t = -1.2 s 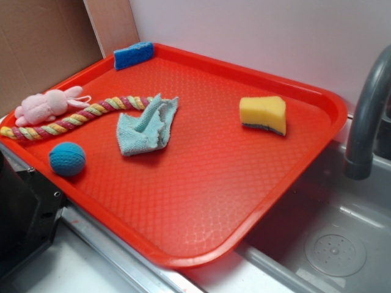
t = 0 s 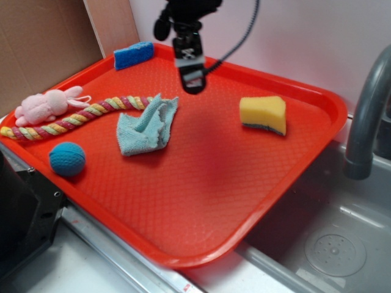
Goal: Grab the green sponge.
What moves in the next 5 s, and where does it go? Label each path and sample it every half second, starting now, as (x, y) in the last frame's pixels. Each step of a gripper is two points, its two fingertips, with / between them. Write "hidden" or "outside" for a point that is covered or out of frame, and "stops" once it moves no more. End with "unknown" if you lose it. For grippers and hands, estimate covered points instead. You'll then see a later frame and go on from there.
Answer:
yellow sponge with green scouring pad: (263, 115) (263, 115) (263, 115) (263, 115) (263, 115) (263, 115) (263, 115) (263, 115) (263, 115) (260, 117) (221, 90)
robot's right gripper: (203, 57)/(207, 85) (244, 74)/(244, 107) (247, 91)/(248, 124) (230, 115)/(233, 133) (211, 75)/(214, 86) (213, 36)/(217, 59) (210, 62)/(206, 93) (212, 65)/(206, 98) (242, 88)/(236, 119) (267, 107)/(262, 137) (233, 98)/(231, 117)

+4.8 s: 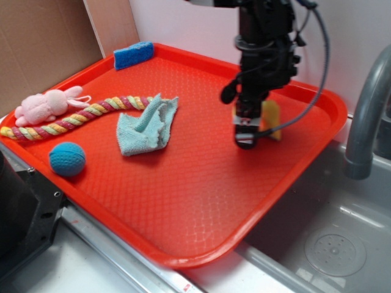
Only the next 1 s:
yellow sponge with green scouring pad: (257, 120) (175, 60) (124, 56)
robot's right gripper: (261, 115)/(257, 138) (167, 59)/(173, 75) (117, 69)/(136, 74)

